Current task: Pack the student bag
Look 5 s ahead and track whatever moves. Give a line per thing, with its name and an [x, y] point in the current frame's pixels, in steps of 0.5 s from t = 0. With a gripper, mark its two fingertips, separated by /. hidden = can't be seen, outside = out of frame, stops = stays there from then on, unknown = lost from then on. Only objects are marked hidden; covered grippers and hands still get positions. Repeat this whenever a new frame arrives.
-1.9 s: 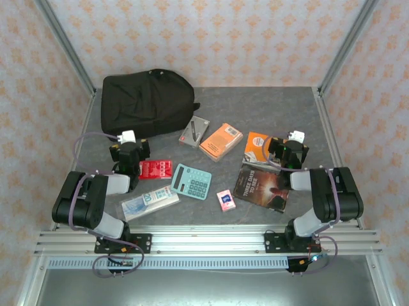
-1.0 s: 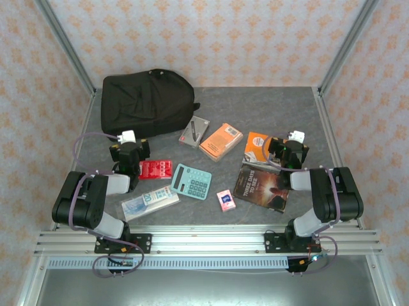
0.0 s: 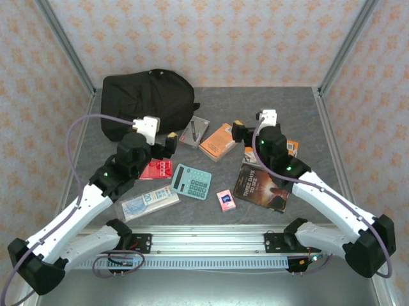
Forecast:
black backpack: [146, 104] [146, 104] [146, 104] [146, 104] [145, 103] [158, 101] [195, 116] [194, 130] [193, 138] [193, 142] [193, 142]
left gripper: [137, 129]/[173, 135] [145, 130]/[176, 133] [175, 110]/[195, 113] [191, 106]/[205, 110] [196, 106]/[201, 108] [206, 101]/[209, 101] [235, 131]/[237, 128] [214, 156]/[218, 153] [205, 160]/[213, 153] [204, 149]/[213, 142] [217, 140]/[225, 134]
right gripper: [238, 122]/[272, 124] [244, 131]/[274, 131] [238, 143]/[265, 141] [238, 156]/[262, 154] [244, 164]/[265, 162] [249, 170]/[270, 169] [258, 164]/[278, 165] [266, 145]/[285, 148] [242, 129]/[258, 136] [227, 120]/[240, 129] [231, 123]/[240, 129]

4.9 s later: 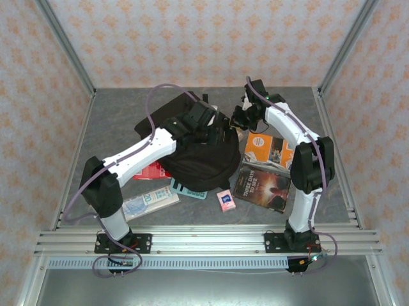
left gripper: [215, 140]/[224, 135] [221, 138]/[229, 133] [224, 138]/[228, 134] [224, 138]/[229, 134] [226, 138]/[230, 134] [228, 135]/[232, 132] [228, 136]/[231, 134] [224, 138]/[227, 135] [220, 139]/[223, 137] [220, 145]/[223, 143] [221, 152]/[225, 149]
right gripper: [231, 122]/[240, 129] [231, 124]/[238, 128] [231, 123]/[235, 126] stops

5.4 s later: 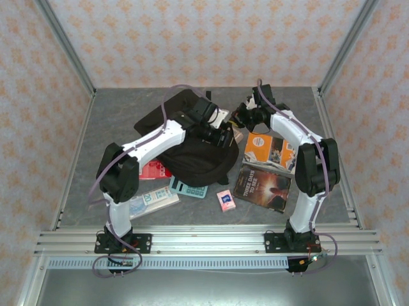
black backpack: [191, 138] [190, 138] [190, 138] [190, 138] [190, 139] [190, 139] [189, 139] [189, 140] [190, 137] [192, 132] [194, 130]
left gripper: [228, 144]/[232, 141] [228, 138]/[231, 135] [227, 136]/[230, 133] [226, 136]/[229, 134] [226, 135]/[229, 133] [226, 134]/[228, 132] [225, 135]/[227, 133] [225, 142]/[228, 140] [224, 147]/[227, 145] stops
right gripper: [229, 120]/[233, 123] [227, 119]/[230, 122] [226, 119]/[229, 121] [226, 119]/[229, 122] [226, 120]/[229, 122] [226, 120]/[229, 123] [227, 121]/[230, 124] [228, 123]/[231, 125] [229, 120]/[235, 124] [231, 114]/[239, 121] [234, 114]/[243, 123]

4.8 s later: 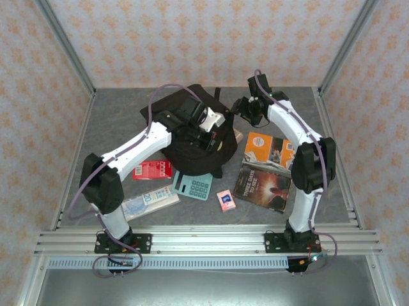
black backpack: [193, 129] [196, 130] [198, 130] [199, 128] [201, 127] [203, 126] [206, 127] [208, 128] [211, 128] [213, 127] [215, 127]
left gripper: [219, 148]/[221, 146] [227, 147]/[230, 145] [228, 149]/[230, 146] [222, 152]/[225, 149] [222, 152]/[225, 150] [230, 149]/[233, 147] [240, 150]/[243, 147] [240, 153]/[243, 151] [233, 156]/[235, 154] [219, 156]/[222, 154] [208, 155]/[211, 153]
right gripper: [231, 111]/[242, 119] [238, 119]/[244, 128] [240, 122]/[245, 131] [239, 121]/[244, 128] [242, 120]/[248, 127] [250, 118]/[258, 128] [250, 132]/[257, 140] [249, 137]/[254, 141] [251, 135]/[255, 138] stops

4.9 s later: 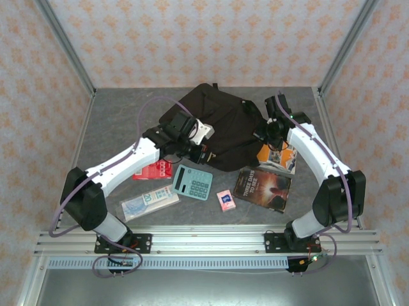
black backpack: [214, 127] [217, 126] [205, 122] [191, 119] [187, 122] stops
left gripper: [211, 157]/[213, 155] [197, 149]/[199, 147] [182, 141]/[184, 138] [172, 134]/[174, 131] [184, 143]/[186, 137] [197, 149]/[201, 142] [201, 150]/[205, 144] [196, 139]/[198, 136] [191, 132]/[193, 130] [187, 125]/[188, 123] [186, 121]/[188, 118]
right gripper: [253, 133]/[256, 136] [254, 133]/[258, 136] [237, 130]/[240, 133] [218, 130]/[221, 133] [211, 138]/[216, 145] [212, 136]/[218, 144] [212, 136]/[217, 143] [212, 134]/[218, 143] [214, 127]/[225, 140] [219, 120]/[230, 133] [209, 126]/[217, 133]

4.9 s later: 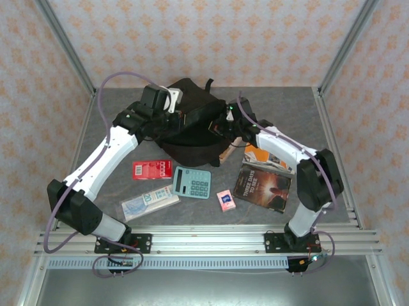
black backpack: [188, 122] [189, 123] [189, 123] [189, 122] [190, 122] [197, 123] [199, 122] [198, 121] [195, 122] [191, 122] [188, 120]
small pink packet: [226, 200] [226, 200] [226, 200] [226, 200] [226, 200] [226, 200] [225, 201] [225, 201] [226, 183] [220, 147] [200, 125]
left gripper: [184, 120]/[185, 118] [195, 125]/[199, 120] [198, 132]/[201, 128] [192, 116]/[194, 113] [192, 104]/[193, 101] [203, 105]/[204, 102] [206, 105]/[207, 103] [202, 105]/[203, 102] [197, 103]/[198, 101] [193, 101]/[193, 98] [189, 97]/[189, 94]
right gripper: [210, 126]/[218, 133] [206, 124]/[212, 131] [204, 124]/[210, 131] [211, 119]/[222, 128] [217, 141]/[230, 146] [216, 185]/[232, 185] [214, 201]/[233, 199] [216, 203]/[231, 200] [220, 181]/[231, 184] [217, 139]/[226, 150] [198, 119]/[207, 127]

